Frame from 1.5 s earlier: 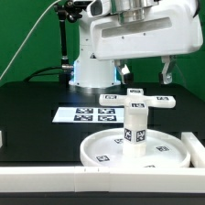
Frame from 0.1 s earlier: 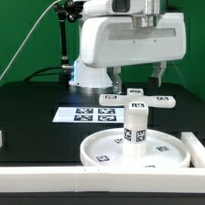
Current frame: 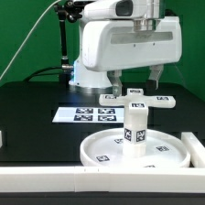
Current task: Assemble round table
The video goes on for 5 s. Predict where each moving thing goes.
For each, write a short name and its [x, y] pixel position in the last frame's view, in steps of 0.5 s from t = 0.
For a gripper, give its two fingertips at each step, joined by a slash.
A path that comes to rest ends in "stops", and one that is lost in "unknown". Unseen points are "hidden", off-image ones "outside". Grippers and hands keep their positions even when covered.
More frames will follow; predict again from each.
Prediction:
white cross-shaped table base: [137, 103] [136, 103] [135, 103] [135, 103] [136, 103] [137, 103] [135, 103] [133, 103] [132, 104] [134, 104] [135, 104]
gripper: [123, 94]/[150, 89] [121, 102]/[147, 96] [126, 101]/[144, 98] [124, 101]/[146, 98] [124, 100]/[149, 100] [126, 99]/[149, 101] [129, 98]/[139, 101] [134, 97]/[134, 102] [140, 98]/[127, 102] [143, 98]/[125, 102] [151, 86]/[130, 93]

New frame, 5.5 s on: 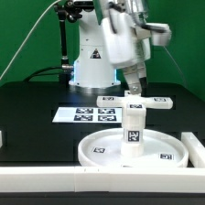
gripper: [143, 88]/[139, 92] [139, 87]/[153, 90] [131, 86]/[164, 86] [127, 88]/[164, 84] [125, 90]/[156, 85] [122, 93]/[147, 86] [119, 102]/[145, 94] [122, 101]/[144, 95] [132, 98]/[135, 98] [132, 98]/[132, 98] [123, 96]/[140, 92]

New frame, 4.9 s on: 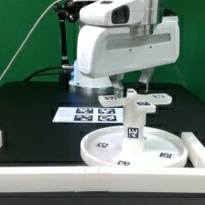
white cylindrical table leg: [134, 129] [134, 129] [134, 129] [133, 129] [131, 129] [130, 129] [129, 128] [130, 129] [132, 130] [134, 130] [135, 132]
white round tabletop: [134, 149] [134, 149] [134, 149] [133, 149] [132, 149] [130, 148] [129, 148] [130, 149] [132, 149] [134, 150] [135, 152]
gripper: [127, 95]/[137, 93] [125, 93]/[147, 84] [132, 95]/[152, 87] [124, 102]/[145, 92] [126, 102]/[140, 96] [124, 102]/[140, 96] [119, 100]/[143, 97] [119, 98]/[144, 98] [126, 98]/[145, 101] [131, 97]/[143, 102] [138, 99]/[137, 103]

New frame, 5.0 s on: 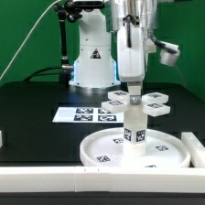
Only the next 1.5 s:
gripper: [138, 99]/[137, 103] [142, 100]/[133, 103] [144, 98]/[131, 103] [146, 79]/[133, 82]

